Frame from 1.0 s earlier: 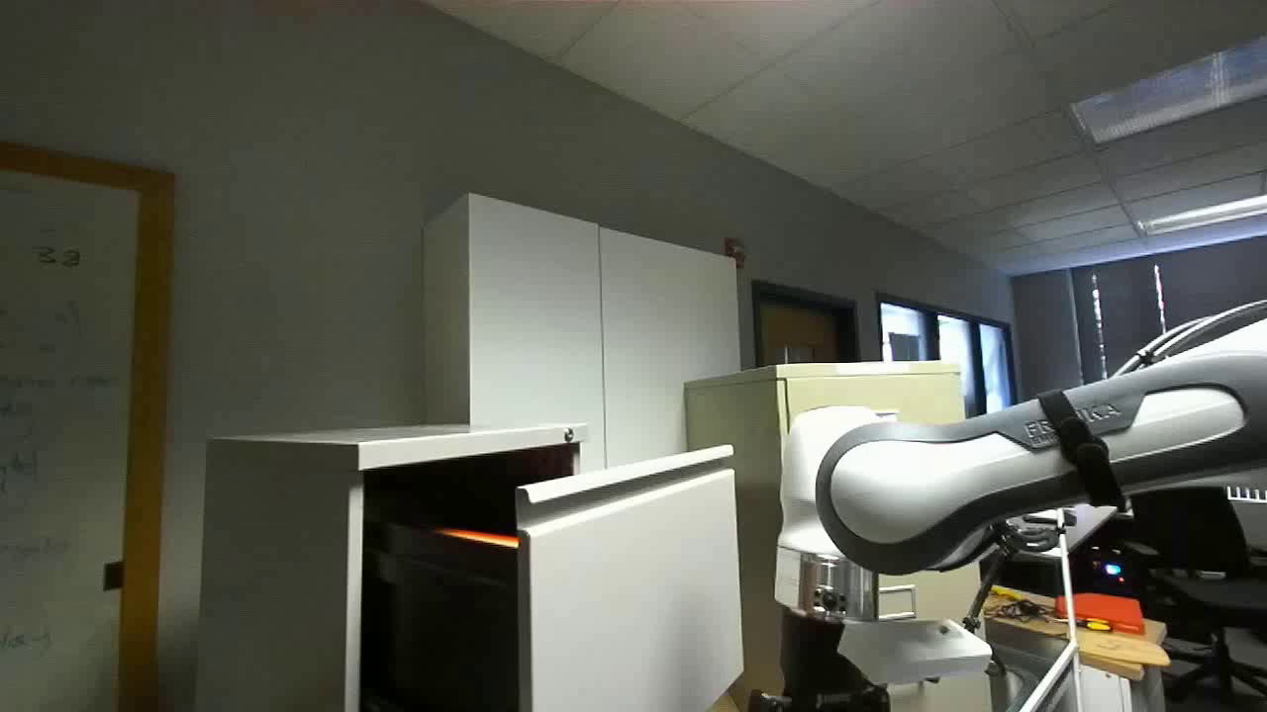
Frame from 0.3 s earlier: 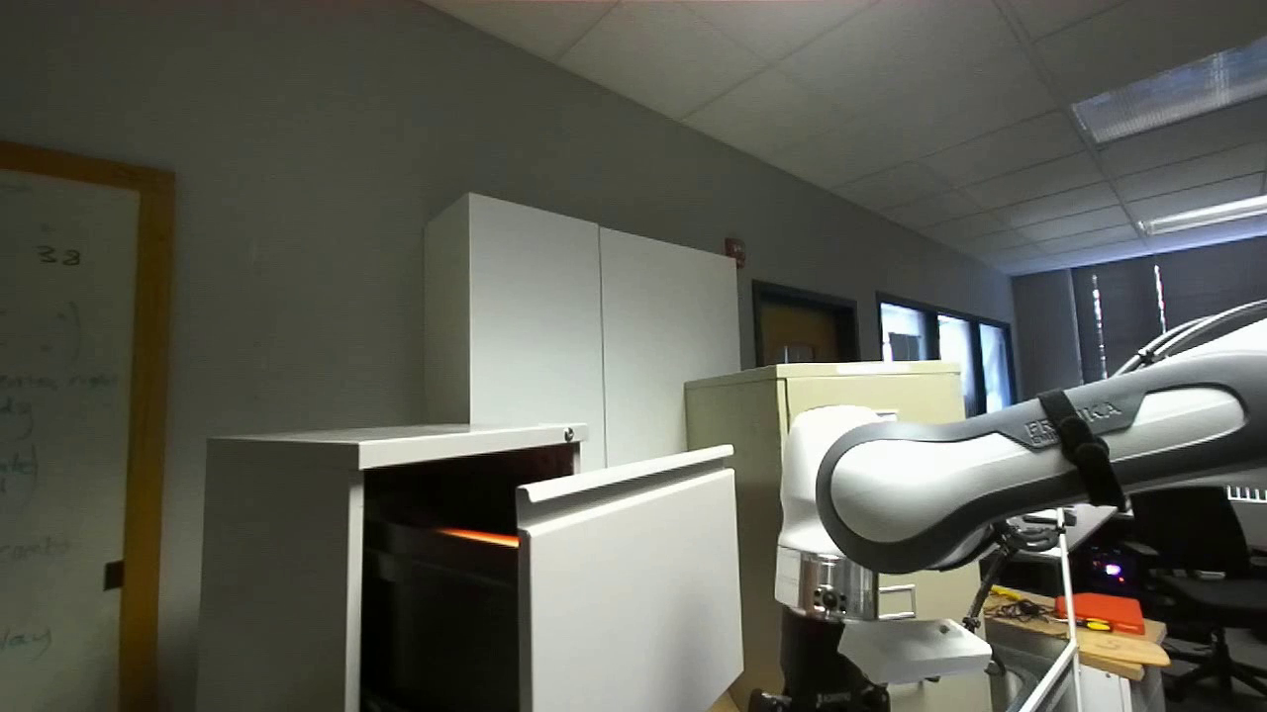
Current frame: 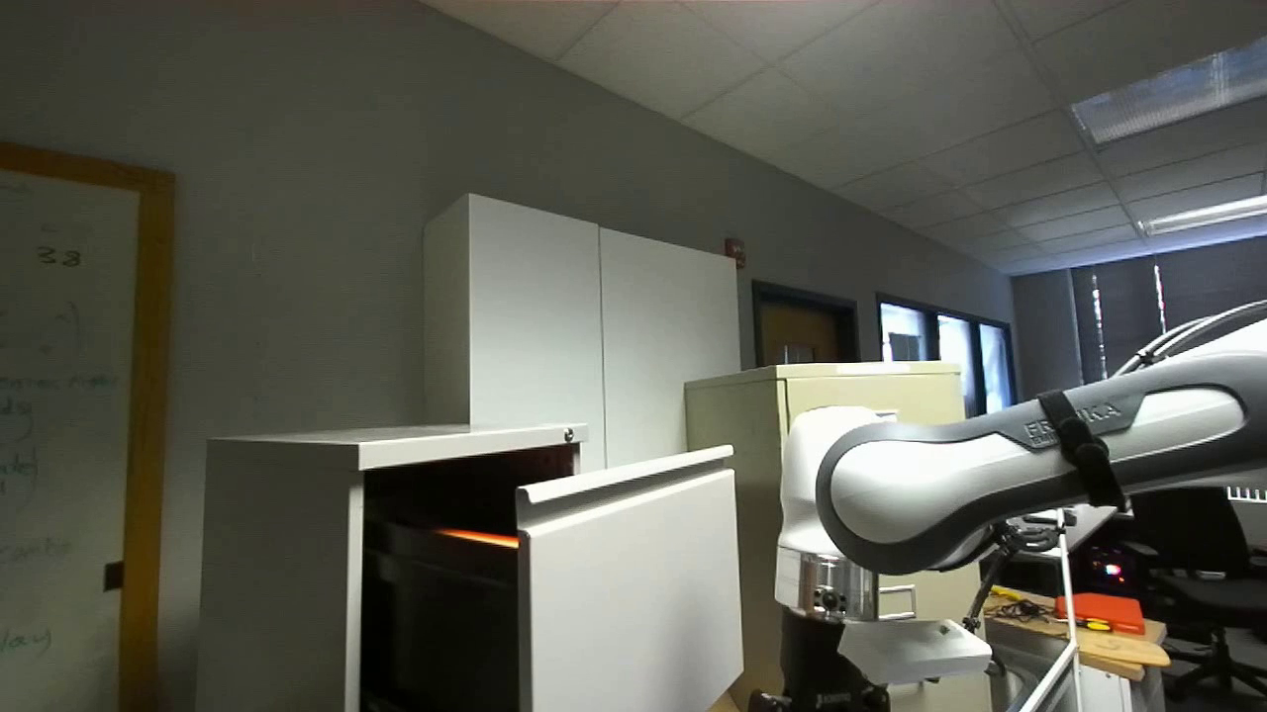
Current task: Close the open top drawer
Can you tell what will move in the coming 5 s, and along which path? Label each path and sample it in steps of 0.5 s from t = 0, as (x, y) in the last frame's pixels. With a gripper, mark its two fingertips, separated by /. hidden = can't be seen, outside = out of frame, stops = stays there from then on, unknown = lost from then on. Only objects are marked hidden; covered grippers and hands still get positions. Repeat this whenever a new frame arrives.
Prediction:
white file cabinet drawer: (574, 597) (574, 597) (574, 597) (574, 597) (574, 597) (563, 595) (545, 592) (526, 588) (502, 583) (478, 578) (463, 576)
gripper: outside outside outside outside (678, 629)/(678, 629) (640, 593)/(639, 593) (598, 548)/(598, 548) (566, 504)/(565, 504) (520, 489)/(520, 489) (485, 486)/(484, 486) (469, 485)/(468, 485)

